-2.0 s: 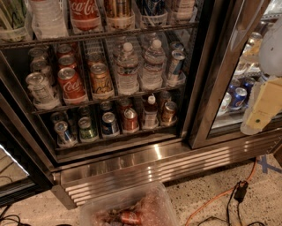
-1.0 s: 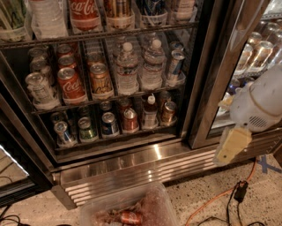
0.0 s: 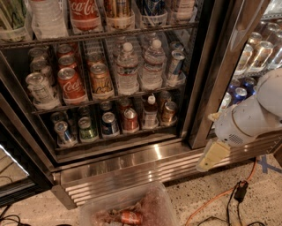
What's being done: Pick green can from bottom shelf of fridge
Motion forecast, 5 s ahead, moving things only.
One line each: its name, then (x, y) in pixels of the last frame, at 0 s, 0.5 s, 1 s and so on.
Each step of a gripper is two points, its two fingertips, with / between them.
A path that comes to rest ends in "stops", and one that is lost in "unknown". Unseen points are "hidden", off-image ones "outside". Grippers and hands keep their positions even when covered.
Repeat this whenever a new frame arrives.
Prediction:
robot gripper: (199, 169)/(209, 117) (182, 170)/(192, 120) (157, 173)/(167, 125) (137, 179)/(148, 132) (132, 181)/(143, 135) (117, 183)/(129, 140) (101, 185)/(117, 141) (95, 183)/(112, 140) (89, 181)/(107, 139) (79, 179)/(100, 139) (74, 178)/(99, 139)

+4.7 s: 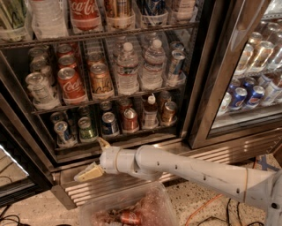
robot gripper: (76, 179)/(99, 139) (72, 177)/(100, 139) (71, 176)/(100, 138) (70, 173)/(100, 136) (69, 168)/(100, 133) (69, 163)/(101, 130) (69, 158)/(100, 128) (69, 153)/(97, 127) (71, 148)/(95, 126) (74, 145)/(97, 125) (76, 142)/(98, 124)

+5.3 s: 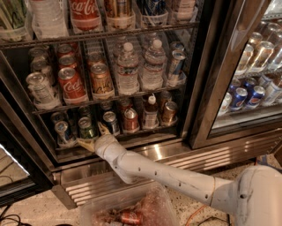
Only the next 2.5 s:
green soda can: (87, 129) (87, 129) (87, 128) (85, 127) (80, 124) (84, 133)
robot gripper: (78, 140)/(99, 124) (79, 137)/(96, 124) (79, 136)/(95, 124) (77, 135)/(93, 122) (72, 132)/(88, 116) (76, 142)/(90, 123)

